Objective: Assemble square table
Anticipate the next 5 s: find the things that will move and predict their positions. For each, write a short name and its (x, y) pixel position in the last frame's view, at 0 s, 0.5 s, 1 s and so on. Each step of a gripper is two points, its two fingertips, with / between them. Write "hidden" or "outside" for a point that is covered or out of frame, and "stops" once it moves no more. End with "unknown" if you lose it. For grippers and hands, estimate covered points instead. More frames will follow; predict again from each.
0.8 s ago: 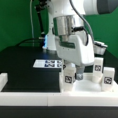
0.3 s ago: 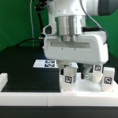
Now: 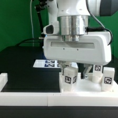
gripper: (67, 76)/(83, 78) (68, 76)/(75, 78) (74, 76)/(74, 79) (75, 77)/(71, 79) (69, 73)/(77, 77) (63, 73)/(81, 77) (63, 74)/(79, 76) (66, 75)/(72, 77) (72, 74)/(70, 77) (71, 74)/(67, 77) (77, 50)/(71, 53)

